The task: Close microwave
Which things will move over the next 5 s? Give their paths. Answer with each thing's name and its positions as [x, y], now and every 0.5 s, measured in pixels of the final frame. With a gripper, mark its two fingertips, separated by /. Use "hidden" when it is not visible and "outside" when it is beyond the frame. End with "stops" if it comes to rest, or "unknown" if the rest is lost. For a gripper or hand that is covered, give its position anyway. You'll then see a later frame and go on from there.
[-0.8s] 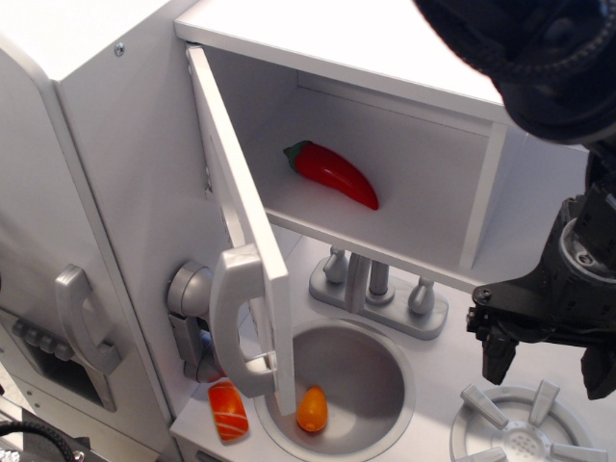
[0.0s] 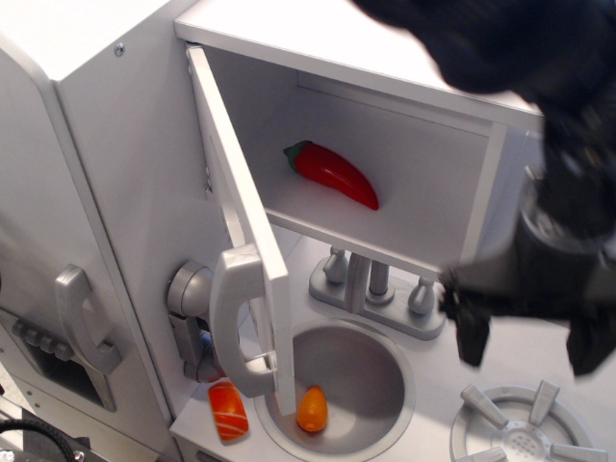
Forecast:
white microwave door: [241, 221] [241, 221] [241, 221] [241, 221] [241, 221] [262, 219] [304, 196] [322, 185] [322, 185] [322, 185] [335, 173]
black gripper: [472, 365]/[582, 374] [405, 239]/[527, 230] [295, 135]/[417, 123] [196, 144]/[308, 130] [172, 171]/[274, 158] [230, 205]/[330, 193] [338, 194]/[443, 178] [366, 215]/[487, 204] [289, 239]/[401, 235] [249, 235]/[348, 232] [274, 209]/[366, 204]

